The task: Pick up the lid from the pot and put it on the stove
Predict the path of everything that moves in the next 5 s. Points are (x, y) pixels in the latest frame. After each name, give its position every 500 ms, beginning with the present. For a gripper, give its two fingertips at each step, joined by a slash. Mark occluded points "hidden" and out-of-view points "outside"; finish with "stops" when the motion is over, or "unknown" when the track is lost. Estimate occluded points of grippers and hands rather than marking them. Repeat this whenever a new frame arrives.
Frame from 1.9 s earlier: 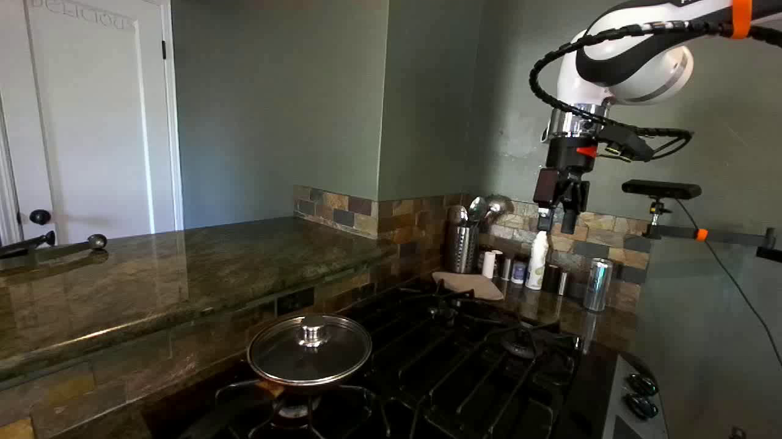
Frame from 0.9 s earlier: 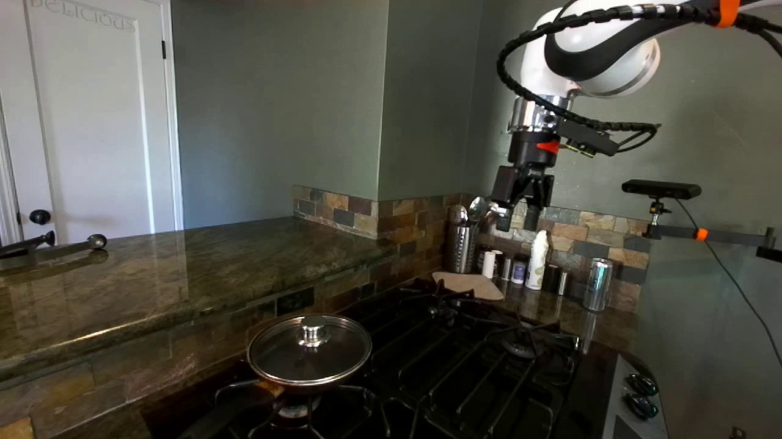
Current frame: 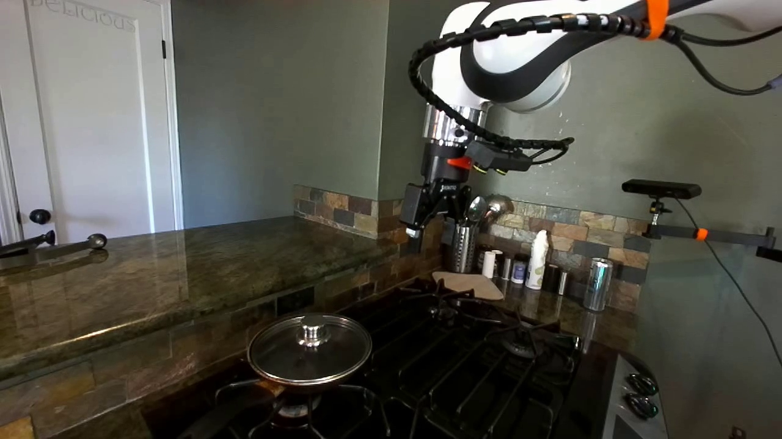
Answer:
gripper: (446, 244)/(416, 253) (429, 251)/(398, 259) (388, 271)/(354, 284) (355, 288)/(320, 305) (354, 292)/(317, 309) (343, 304)/(306, 323) (333, 310)/(296, 329) (324, 313)/(285, 332) (321, 320)/(287, 339) (324, 321)/(289, 341) (321, 326)/(302, 337)

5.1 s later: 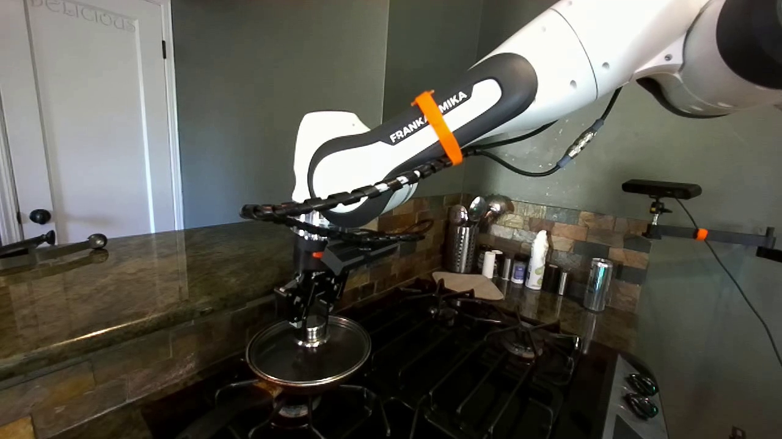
glass lid with metal knob: (308, 349) (308, 349) (308, 342) (311, 332) (333, 315) (368, 306) (402, 312) (424, 320) (430, 330) (429, 333) (431, 337)
gripper: (321, 326)/(302, 337) (321, 325)/(302, 337) (321, 322)/(302, 333) (323, 309)/(303, 319) (342, 290)/(324, 299) (379, 284)/(362, 291) (411, 291)/(395, 298) (431, 301)/(415, 308) (437, 310)/(421, 317) (437, 315)/(421, 321) (438, 322)/(422, 328)

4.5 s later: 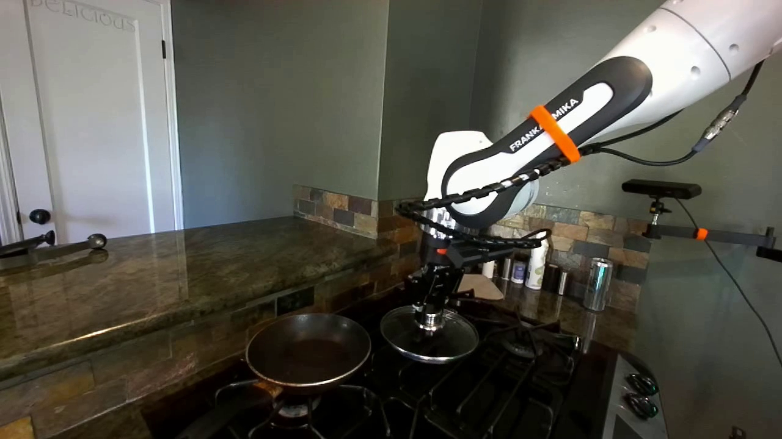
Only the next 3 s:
gripper: (437, 315)/(421, 321) (438, 322)/(422, 327) (442, 326)/(425, 331) (448, 320)/(424, 328) (452, 309)/(420, 317) (450, 277)/(419, 284) (457, 249)/(426, 255)

